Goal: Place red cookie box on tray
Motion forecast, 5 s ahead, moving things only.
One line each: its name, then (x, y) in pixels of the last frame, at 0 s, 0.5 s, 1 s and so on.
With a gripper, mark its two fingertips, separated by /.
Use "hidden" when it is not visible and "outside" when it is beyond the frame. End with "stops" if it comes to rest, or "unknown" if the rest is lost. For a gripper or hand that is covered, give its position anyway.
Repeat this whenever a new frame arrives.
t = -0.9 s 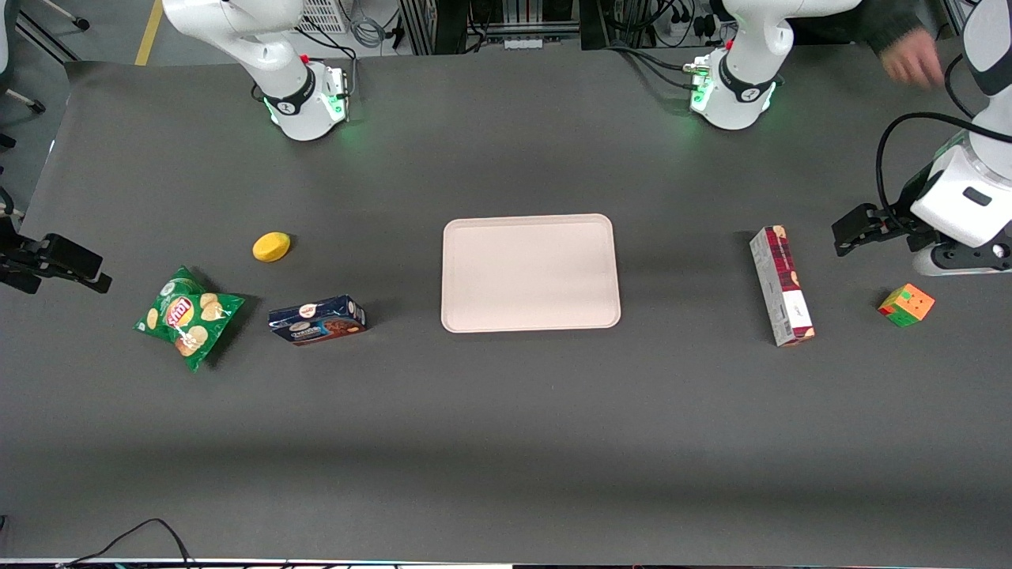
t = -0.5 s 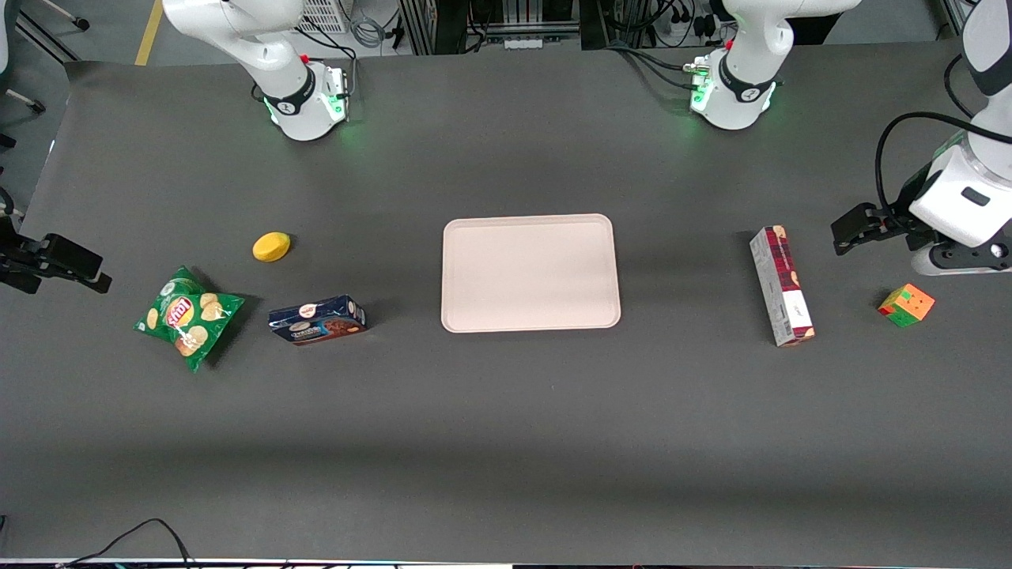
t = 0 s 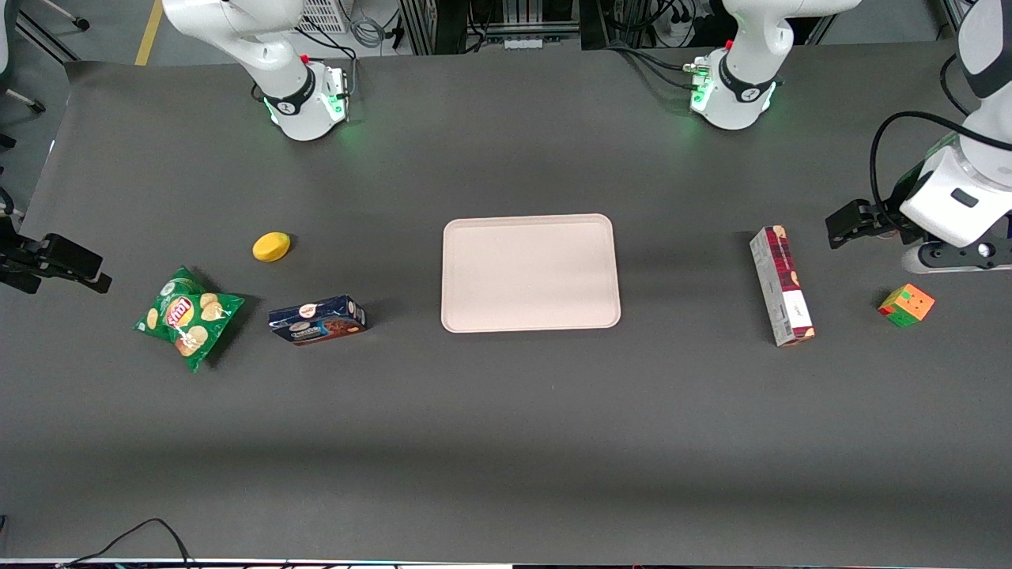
red cookie box: (781, 284) (781, 284) (781, 284) (781, 284) (781, 284) (781, 284) (781, 284) (785, 285) (810, 285) (848, 282) (820, 270)
gripper: (835, 243)/(901, 238) (826, 242)/(887, 236) (802, 251)/(854, 244) (776, 253)/(822, 248) (770, 261)/(813, 255) (760, 267)/(802, 262) (754, 276)/(795, 271) (762, 281)/(789, 277) (798, 282)/(811, 280) (853, 274)/(867, 272) (807, 267)/(821, 264)

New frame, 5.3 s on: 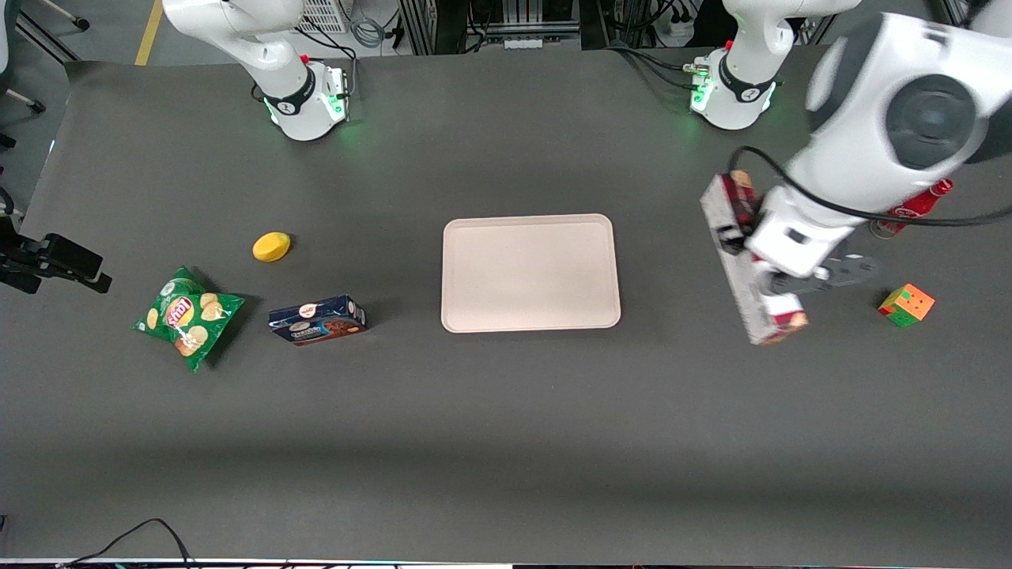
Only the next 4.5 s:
red cookie box: (754, 258) (679, 253) (603, 248) (589, 254) stops
gripper: (734, 249)/(747, 246) (612, 231)/(625, 230) (579, 234)/(590, 233) (583, 248)/(593, 247) (579, 253)/(588, 253) (569, 261)/(604, 258) (570, 269)/(612, 264) (601, 261)/(650, 260) (737, 235)/(799, 233) (823, 225)/(884, 219)

